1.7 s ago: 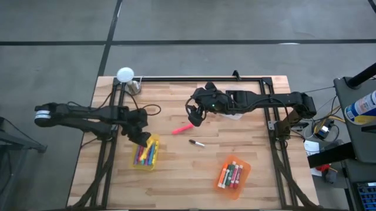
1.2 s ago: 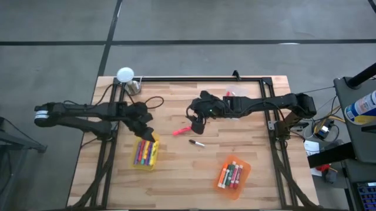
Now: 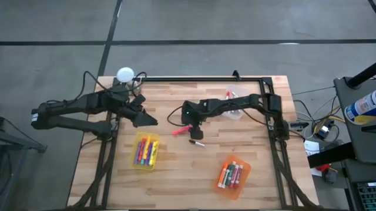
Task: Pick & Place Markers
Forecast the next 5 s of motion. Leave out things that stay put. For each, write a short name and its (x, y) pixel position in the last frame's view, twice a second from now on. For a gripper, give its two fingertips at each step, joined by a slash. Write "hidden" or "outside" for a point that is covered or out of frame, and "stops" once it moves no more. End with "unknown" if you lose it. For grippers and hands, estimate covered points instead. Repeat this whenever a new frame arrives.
pink highlighter: (183, 129) (183, 129) (174, 126) (164, 120) (159, 114) (157, 118) (147, 137) (141, 150) (140, 156) stops
robot's left gripper: (157, 121)/(158, 123) (153, 119)/(154, 120) (157, 110)/(158, 114) (158, 110)/(159, 114) (159, 114)/(160, 116) (158, 116)/(159, 117) (142, 138)/(142, 139) (138, 150)/(138, 151) (140, 148)/(143, 152) (142, 144)/(144, 147) (146, 131)/(146, 135)
robot's right gripper: (188, 131)/(187, 124) (187, 132)/(187, 128) (179, 128)/(179, 127) (168, 120)/(168, 118) (167, 117)/(167, 115) (168, 120)/(169, 114) (177, 127)/(177, 119) (181, 131)/(182, 123) (181, 134)/(182, 126) (189, 138)/(191, 131) (197, 146)/(199, 139)

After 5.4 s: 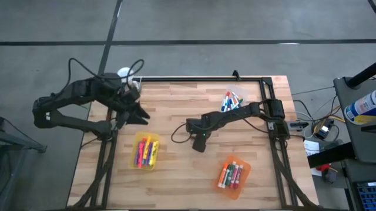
robot's left gripper: (149, 118)/(148, 123) (150, 114)/(148, 120) (152, 115)/(151, 121) (154, 115)/(153, 121) (160, 116)/(159, 122) (162, 110)/(162, 110) (152, 108)/(152, 109) (153, 114)/(153, 114) (151, 117)/(151, 117) (148, 116)/(148, 116) (148, 115)/(148, 115)
robot's right gripper: (198, 142)/(199, 140) (203, 128)/(204, 127) (224, 105)/(224, 105) (234, 108)/(237, 107) (218, 104)/(221, 102) (198, 104)/(198, 104) (218, 111)/(218, 110) (231, 121)/(231, 121) (239, 120)/(239, 120) stops

